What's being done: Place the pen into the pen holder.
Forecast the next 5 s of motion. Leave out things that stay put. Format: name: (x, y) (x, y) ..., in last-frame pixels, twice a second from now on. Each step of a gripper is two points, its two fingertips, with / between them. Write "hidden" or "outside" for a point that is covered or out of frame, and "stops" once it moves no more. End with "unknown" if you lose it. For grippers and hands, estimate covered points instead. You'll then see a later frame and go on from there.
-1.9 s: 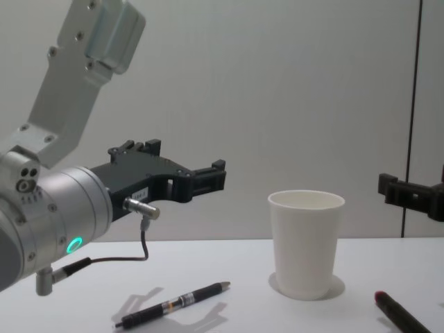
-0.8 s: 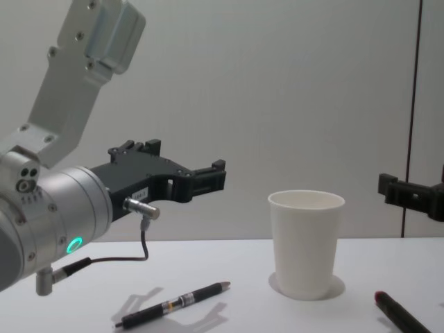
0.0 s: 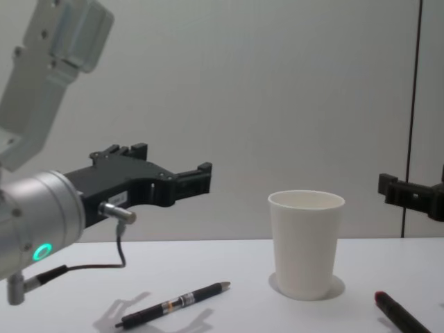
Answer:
left gripper: (142, 151)/(207, 170) (138, 159)/(199, 181) (133, 168)/(191, 191) (146, 194)/(197, 220) (148, 222)/(195, 247) (146, 246)/(190, 271) (143, 266)/(187, 291) (139, 278)/(183, 306) (141, 285)/(184, 315) (145, 289)/(188, 319) (150, 291)/(191, 319)

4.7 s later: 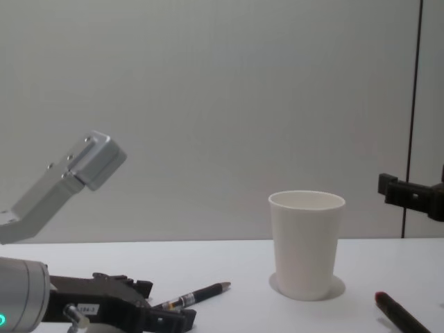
black pen with silver tip: (173, 305) (173, 305) (173, 305) (173, 305) (173, 305) (173, 305) (169, 293) (151, 261) (128, 226) (140, 199) (192, 181)
left gripper: (147, 289)/(190, 319) (152, 292)/(191, 318) (157, 294)/(189, 316) (159, 296)/(187, 315) (160, 298)/(178, 309) (162, 300)/(173, 307) (158, 288)/(169, 295) (140, 257)/(151, 264) (118, 221)/(129, 229) (129, 194)/(141, 203) (179, 177)/(191, 187)

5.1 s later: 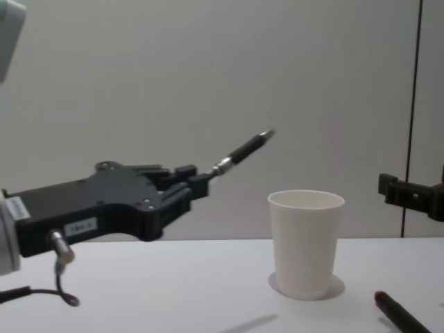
black pen with silver tip: (204, 178) (251, 173) (275, 163) (287, 163) (296, 163) stops
left gripper: (190, 174)/(203, 185) (236, 169)/(249, 183) (259, 157)/(273, 173) (268, 159)/(284, 174) (276, 160)/(292, 175) stops
right gripper: (385, 183)/(443, 173) (385, 183)/(443, 173) (385, 183)/(443, 173) (383, 183)/(443, 172) (385, 180)/(443, 167) (404, 169)/(443, 143) (423, 158)/(443, 119) (436, 152)/(442, 102) (427, 165)/(435, 106) (388, 158)/(393, 96) (363, 155)/(357, 97)

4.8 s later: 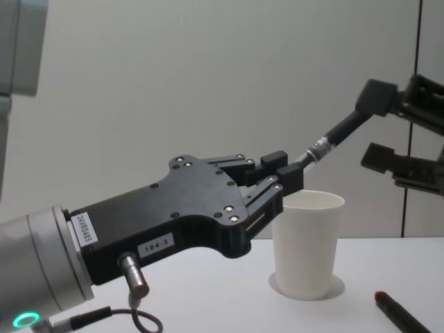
black pen with silver tip: (299, 164) (299, 164) (299, 164) (299, 164) (299, 164) (301, 165) (303, 167) (305, 168) (307, 166) (330, 155) (350, 122)
left gripper: (279, 162)/(295, 177) (279, 162)/(295, 177) (279, 162)/(295, 177) (279, 162)/(295, 177) (279, 162)/(295, 177) (277, 160)/(300, 179) (275, 156)/(309, 183) (266, 151)/(320, 192) (259, 148)/(325, 198) stops
right gripper: (370, 157)/(367, 98) (352, 152)/(341, 96) (342, 149)/(327, 94) (339, 145)/(323, 98) (334, 137)/(325, 108) (332, 134)/(328, 114) (332, 134)/(330, 116) (332, 134)/(330, 117) (334, 132)/(331, 115) (352, 127)/(348, 111) (368, 90)/(363, 80)

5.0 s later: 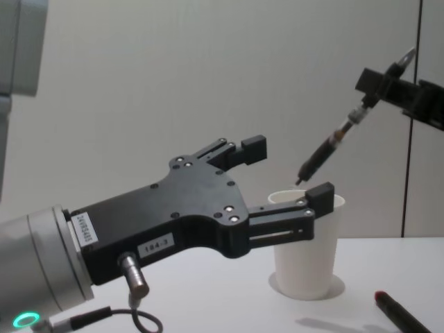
black pen with silver tip: (350, 122) (353, 101) (336, 108) (320, 131) (310, 158) (304, 184) (306, 231) (316, 236) stops
left gripper: (259, 148)/(325, 198) (259, 148)/(325, 198) (259, 148)/(325, 198) (259, 148)/(325, 198) (259, 148)/(325, 198) (259, 148)/(325, 198) (259, 148)/(325, 198) (259, 148)/(325, 197) (256, 147)/(321, 194) (252, 147)/(318, 192) (239, 147)/(304, 186)
right gripper: (368, 90)/(363, 80) (357, 67)/(370, 64) (333, 79)/(348, 74) (314, 103)/(328, 98) (303, 131)/(316, 127) (293, 149)/(308, 144) (281, 157)/(311, 147) (274, 160)/(322, 145) (290, 152)/(341, 139) (306, 143)/(361, 132) (331, 149)/(389, 139)

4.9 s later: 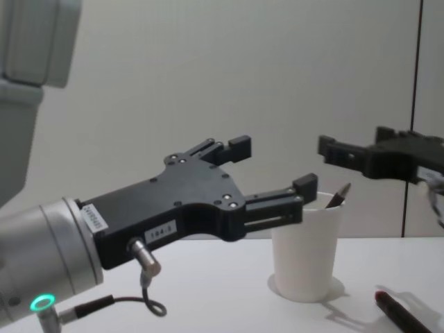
left gripper: (245, 147)/(310, 187) (215, 147)/(280, 178) (184, 147)/(249, 171) (157, 146)/(222, 166) stops
right gripper: (324, 145)/(382, 135) (358, 166)/(417, 156) (385, 183)/(443, 173) (385, 183)/(443, 173) (386, 183)/(443, 172) (402, 180)/(443, 170) (418, 180)/(443, 172) (430, 191)/(443, 184) (435, 230)/(443, 221) (428, 268)/(443, 256) (418, 302)/(443, 286)

